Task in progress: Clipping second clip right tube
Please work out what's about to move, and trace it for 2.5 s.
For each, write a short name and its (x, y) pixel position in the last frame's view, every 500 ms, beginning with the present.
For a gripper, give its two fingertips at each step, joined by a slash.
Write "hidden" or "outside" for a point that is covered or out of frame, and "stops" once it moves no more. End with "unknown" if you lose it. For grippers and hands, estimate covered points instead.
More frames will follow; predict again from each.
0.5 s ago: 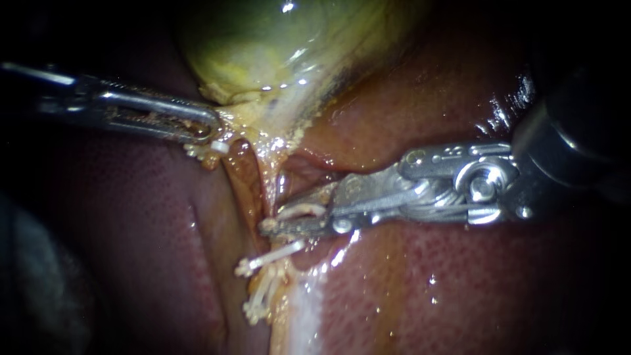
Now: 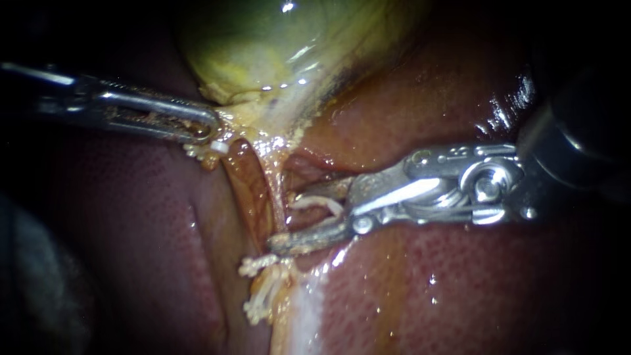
white surgical clip: (308, 217) (278, 230) (253, 246) (238, 260) (225, 263) (228, 254)
thin pink tissue tube: (277, 198) (271, 199) (263, 202) (255, 208) (249, 210) (249, 208)
right gripper: (288, 198)/(269, 245) (255, 213)/(236, 252) (228, 232)/(210, 267) (207, 244)/(197, 284) (192, 248)/(183, 285) (191, 251)/(187, 267)

